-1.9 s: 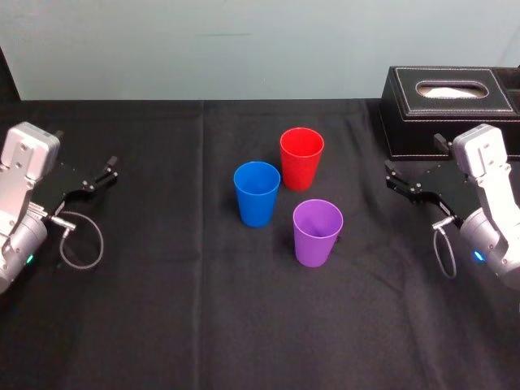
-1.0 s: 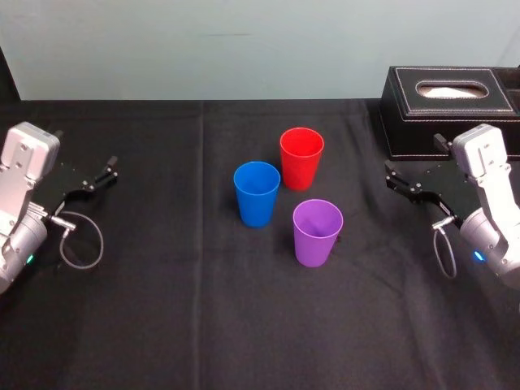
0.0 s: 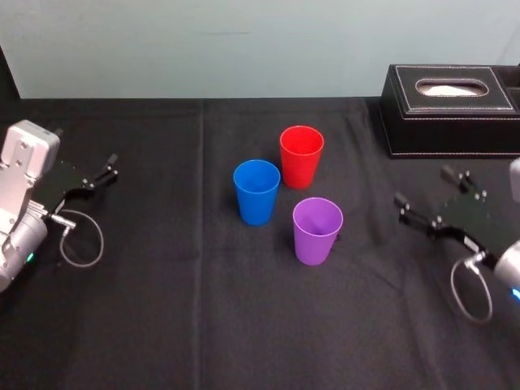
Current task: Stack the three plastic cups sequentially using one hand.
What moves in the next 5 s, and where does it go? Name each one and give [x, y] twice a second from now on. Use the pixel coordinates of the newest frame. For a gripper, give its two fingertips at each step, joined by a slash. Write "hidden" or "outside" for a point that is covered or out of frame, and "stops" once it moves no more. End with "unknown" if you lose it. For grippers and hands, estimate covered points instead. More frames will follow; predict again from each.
purple plastic cup: [317, 231] [317, 231] [317, 231] [317, 231] [315, 231] [313, 231] [311, 231] [310, 231] [310, 232] [310, 204] [311, 176]
robot's right gripper: [397, 195]/[439, 172] [357, 245]/[393, 212] [323, 249]/[357, 215] [304, 237]/[339, 205] [294, 231]/[329, 199] [285, 233]/[320, 200] [284, 233]/[318, 201] [287, 229]/[314, 204] [288, 228]/[313, 204] [288, 224]/[313, 200] [287, 192]/[313, 168]

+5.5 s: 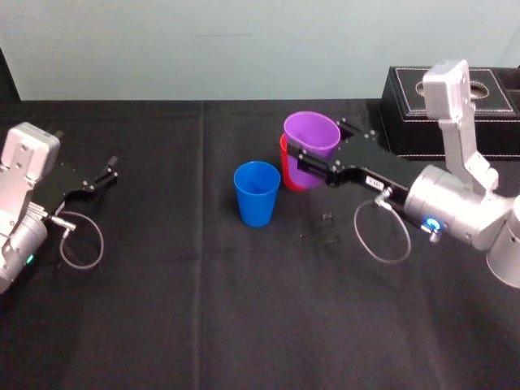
purple plastic cup: [311, 149] [310, 137] [308, 125] [306, 114] [306, 117] [306, 121] [304, 133] [303, 139] [303, 145] [303, 150] [303, 152]
robot's right gripper: [288, 139]/[314, 119] [291, 108]/[318, 91] [292, 99]/[318, 84] [286, 103]/[312, 87] [286, 106]/[312, 91] [286, 112]/[312, 97] [285, 123]/[310, 108] [283, 133]/[308, 118] [283, 139]/[308, 123] [282, 140]/[309, 122] [279, 142]/[313, 120]

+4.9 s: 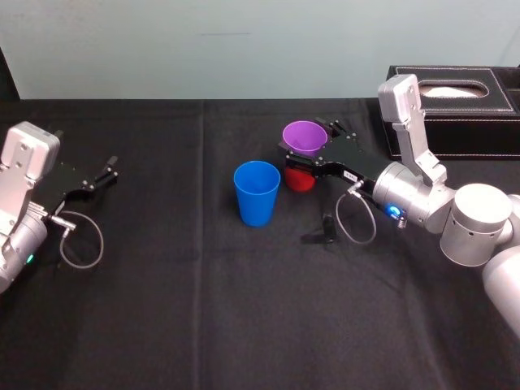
blue plastic cup: [257, 193] [257, 193] [257, 193] [257, 193] [257, 193] [257, 193] [257, 193] [257, 193] [257, 193] [257, 193] [263, 172]
robot's right gripper: [279, 142]/[313, 121] [286, 130]/[321, 106] [293, 152]/[329, 122] [289, 218]/[324, 183] [269, 222]/[306, 193] [248, 208]/[285, 181] [234, 196]/[273, 170] [231, 189]/[270, 165] [230, 189]/[270, 165] [234, 185]/[265, 166] [241, 167]/[271, 147]

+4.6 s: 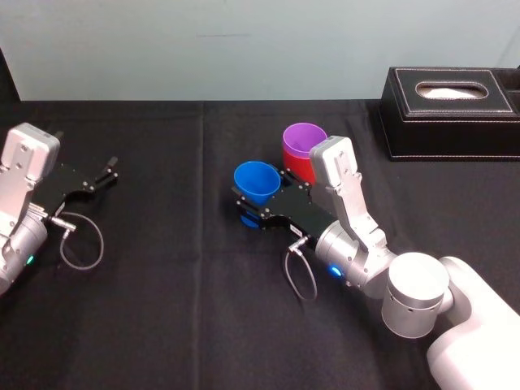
blue plastic cup: [257, 193] [265, 167] [283, 119] [315, 96] [313, 103] [311, 110] [310, 117] [308, 127] [306, 136] [306, 140] [305, 144]
robot's right gripper: [234, 185]/[265, 167] [242, 158]/[272, 138] [259, 107]/[290, 85] [299, 86]/[330, 68] [302, 94]/[332, 78] [291, 101]/[321, 84] [289, 107]/[319, 90] [288, 116]/[317, 101] [287, 125]/[315, 110] [287, 128]/[315, 113] [283, 131]/[321, 110]

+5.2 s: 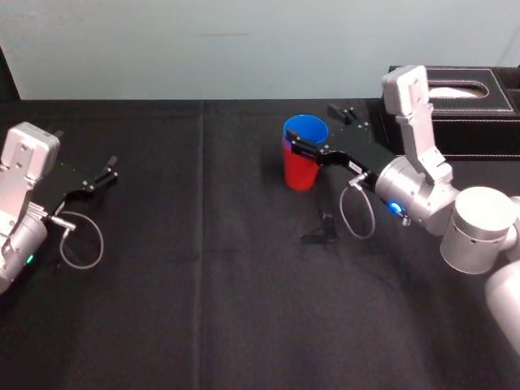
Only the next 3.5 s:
robot's right gripper: [290, 126]/[329, 105] [312, 156]/[353, 136] [325, 191]/[367, 171] stops

